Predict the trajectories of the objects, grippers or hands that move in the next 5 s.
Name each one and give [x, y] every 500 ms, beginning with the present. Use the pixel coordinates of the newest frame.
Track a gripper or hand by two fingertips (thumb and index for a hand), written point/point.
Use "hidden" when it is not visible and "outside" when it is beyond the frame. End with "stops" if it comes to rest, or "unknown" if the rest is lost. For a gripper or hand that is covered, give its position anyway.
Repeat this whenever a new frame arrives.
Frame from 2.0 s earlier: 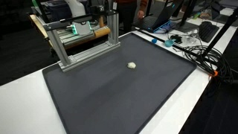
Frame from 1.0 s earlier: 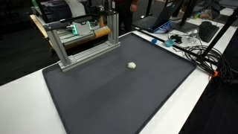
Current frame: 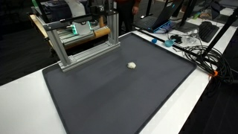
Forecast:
human hand: [133, 12]/[134, 15] [134, 12]/[135, 15] [134, 12]/[136, 15] [131, 10]/[132, 13] [119, 6]/[120, 9] stops
gripper: [93, 2]/[107, 2] [93, 3]/[107, 2] [94, 4]/[108, 4] [93, 4]/[106, 4] [93, 4]/[106, 4] [93, 5]/[107, 4] [94, 9]/[107, 8] [95, 9]/[107, 7] [93, 9]/[105, 7] [96, 9]/[103, 8] [96, 9]/[103, 8]

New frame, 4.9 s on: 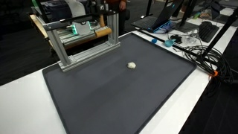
wooden dough roller: [103, 27] [104, 27] [115, 25] [121, 29] [127, 33] [133, 46] [136, 54] [136, 58] [136, 60] [136, 62] [138, 61]
human hand: [120, 7]/[121, 10] [120, 7]/[121, 10] [122, 7]/[124, 10] [135, 13]/[137, 16] [139, 14]/[141, 17] outside outside outside outside outside outside
gripper: [96, 9]/[103, 8] [98, 9]/[104, 8] [108, 3]/[115, 2] [119, 7]/[126, 6] [122, 9]/[128, 8] [132, 28]/[137, 26] [136, 39]/[141, 36] [133, 43]/[138, 41] [134, 44]/[139, 41] [136, 46]/[141, 44] [138, 47]/[143, 45]

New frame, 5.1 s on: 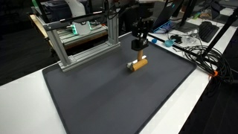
wooden dough roller: [139, 61] [136, 55] [134, 58] [133, 58] [131, 58] [128, 57] [129, 54] [128, 52] [129, 58] [131, 60] [133, 61]
gripper: [138, 44]/[144, 41] [135, 38]/[141, 36] [133, 43]/[138, 41] [133, 43]/[138, 41] [133, 43]/[138, 41] [130, 46]/[135, 43] [127, 39]/[132, 36] [126, 38]/[132, 35] [127, 45]/[133, 42] [132, 46]/[138, 44] [136, 47]/[141, 45]

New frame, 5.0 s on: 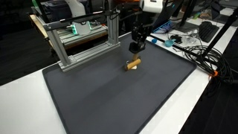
wooden dough roller: [133, 61] [136, 65] [137, 62] [135, 59] [132, 60] [125, 57] [130, 56] [134, 56] [132, 60] stops
gripper: [136, 47]/[141, 45] [139, 51]/[144, 49] [138, 45]/[144, 43] [135, 45]/[141, 43] [133, 46]/[138, 44] [128, 47]/[133, 45] [133, 41]/[138, 38] [135, 41]/[140, 39] [134, 47]/[139, 45] stops

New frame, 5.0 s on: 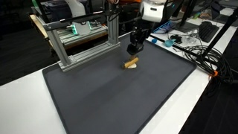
wooden dough roller: [131, 61] [130, 60] [126, 58] [127, 57] [131, 58] [133, 60] [135, 62] [139, 66] [139, 55] [132, 38] [131, 40]
gripper: [134, 49]/[139, 46] [133, 49]/[138, 46] [127, 49]/[133, 46] [130, 43]/[135, 41] [134, 43]/[139, 40] [136, 47]/[141, 45] [138, 49]/[143, 46] [141, 52]/[146, 50] [140, 38]/[145, 35] [136, 17]/[138, 14] [136, 18]/[137, 15]

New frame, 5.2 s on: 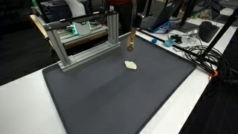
wooden dough roller: [131, 41] [132, 47] [134, 49] [131, 50] [132, 53] [132, 57] [132, 58] [131, 59] [130, 60] [129, 61] [123, 64]
gripper: [137, 20]/[137, 18] [139, 28]/[136, 25] [141, 31]/[136, 28] [140, 33]/[135, 30] [141, 37]/[135, 34] [143, 41]/[137, 38] [143, 42]/[138, 40] [143, 44]/[137, 41] [143, 45]/[138, 42] [143, 46]/[138, 43] [138, 51]/[133, 47]

